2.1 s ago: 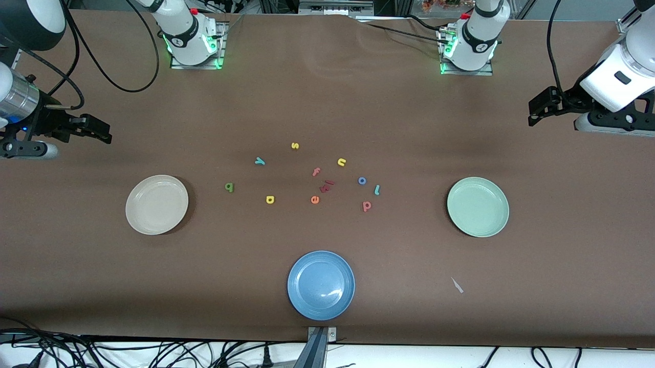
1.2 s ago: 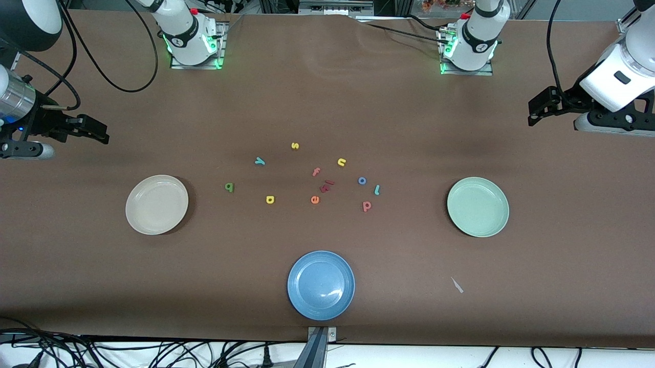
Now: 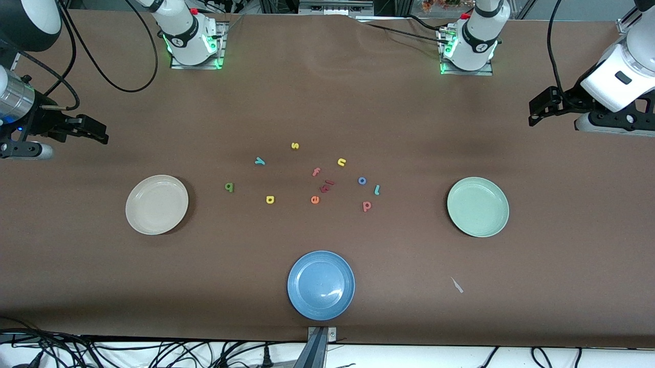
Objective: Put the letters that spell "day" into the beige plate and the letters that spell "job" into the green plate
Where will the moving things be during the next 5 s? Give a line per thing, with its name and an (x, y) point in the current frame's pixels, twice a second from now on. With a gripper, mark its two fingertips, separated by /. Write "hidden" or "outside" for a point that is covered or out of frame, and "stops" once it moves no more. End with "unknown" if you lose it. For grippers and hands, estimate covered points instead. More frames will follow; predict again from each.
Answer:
robot's left gripper: (531, 123)/(572, 126) (531, 123)/(572, 126) (531, 123)/(572, 126) (531, 123)/(572, 126) (531, 123)/(572, 126) (531, 123)/(572, 126) (531, 123)/(572, 126) (531, 123)/(572, 126) (531, 123)/(572, 126) (526, 130)/(567, 134) (484, 148)/(522, 156)

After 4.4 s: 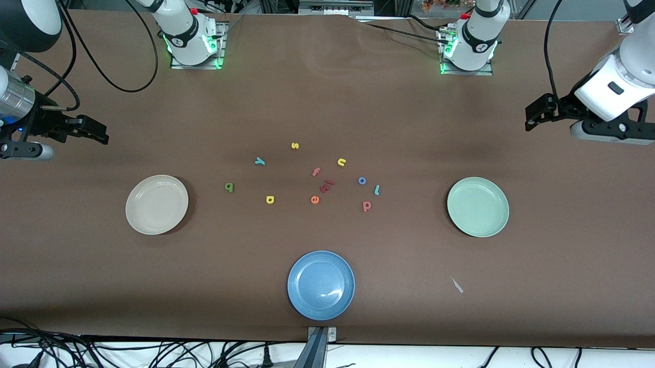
robot's left gripper: (527, 127)/(568, 131) (493, 147)/(532, 154) (430, 157)/(464, 164) (383, 187)/(414, 187) (365, 200)/(392, 201) (350, 197)/(376, 199) (359, 203)/(375, 206) (363, 205)/(371, 206) (395, 206)/(404, 207) (457, 206)/(466, 209) (479, 200)/(487, 202)
robot's right gripper: (67, 140)/(106, 141) (69, 140)/(107, 141) (99, 148)/(136, 147) (160, 170)/(194, 165) (192, 185)/(223, 178) (200, 194)/(229, 186) (210, 196)/(237, 189) (214, 192)/(239, 186) (218, 190)/(238, 185) (221, 189)/(236, 185) (225, 188)/(233, 187)

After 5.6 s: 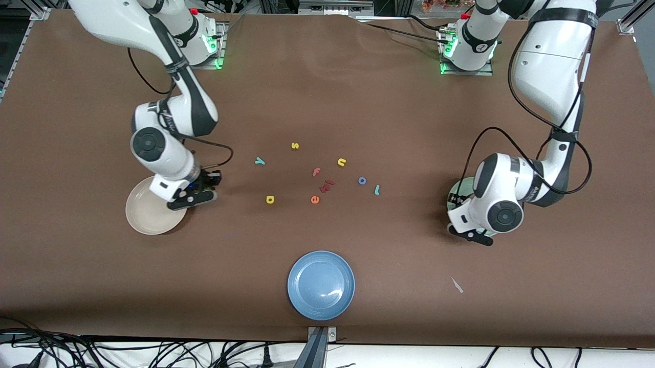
robot's left gripper: (455, 199)/(475, 205) (407, 190)/(435, 194) (365, 185)/(390, 182) (372, 187)/(388, 185) (375, 187)/(383, 186) (381, 190)/(384, 190) (425, 191)/(428, 191) (477, 189)/(481, 190) (480, 192)/(484, 193) (476, 192)/(489, 195) (433, 182)/(461, 189)
robot's right gripper: (204, 190)/(212, 188) (165, 194)/(173, 191) (162, 196)/(178, 189) (188, 190)/(214, 182) (223, 180)/(248, 170) (234, 175)/(255, 159) (244, 173)/(261, 153) (250, 172)/(262, 151) (256, 168)/(262, 157) (259, 166)/(262, 160) (239, 174)/(242, 169)

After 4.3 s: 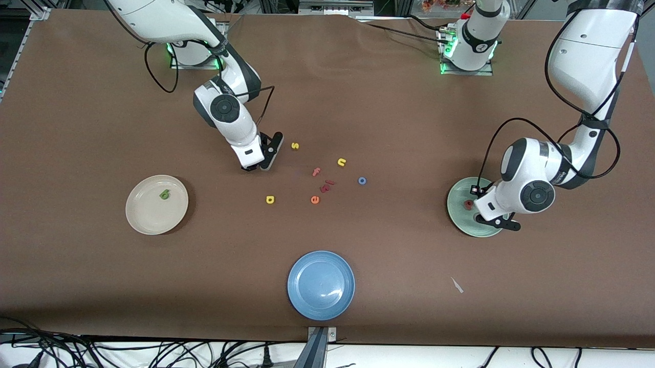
robot's left gripper: (479, 192)/(486, 194) (452, 186)/(478, 194) (387, 173)/(416, 171) (353, 174)/(378, 167) (348, 177)/(373, 171) (347, 180)/(371, 174) (353, 180)/(366, 177) (359, 180)/(366, 179) (384, 180)/(392, 178) (451, 190)/(460, 191) (480, 207)/(488, 209)
robot's right gripper: (259, 165)/(262, 160) (250, 171)/(253, 166) (198, 187)/(203, 182) (170, 192)/(176, 190) (163, 201)/(169, 200) (170, 205)/(193, 199) (209, 200)/(237, 198) (244, 197)/(270, 200) (255, 197)/(280, 202) (257, 196)/(282, 201) (267, 200)/(274, 201)

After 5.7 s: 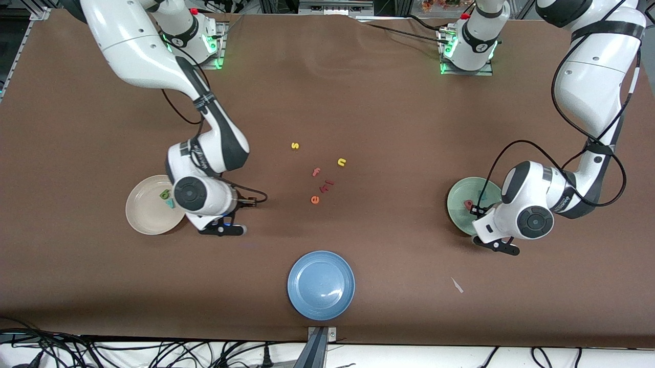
yellow looped letter: (252, 200) hidden (166, 211) hidden hidden hidden (166, 211) stops
robot's left gripper: (478, 212)/(491, 215) (465, 209)/(496, 220) (502, 188)/(542, 195) (534, 177)/(573, 178) (534, 146)/(575, 146) (537, 144)/(577, 143) (535, 140)/(575, 140) stops
robot's right gripper: (238, 203)/(246, 203) (186, 202)/(194, 200) (155, 208)/(166, 204) (163, 210)/(190, 201) (180, 203)/(208, 196) (197, 191)/(227, 183) (152, 159)/(186, 153) (84, 124)/(121, 121) (75, 115)/(113, 112) (70, 127)/(108, 125) (58, 141)/(99, 139)

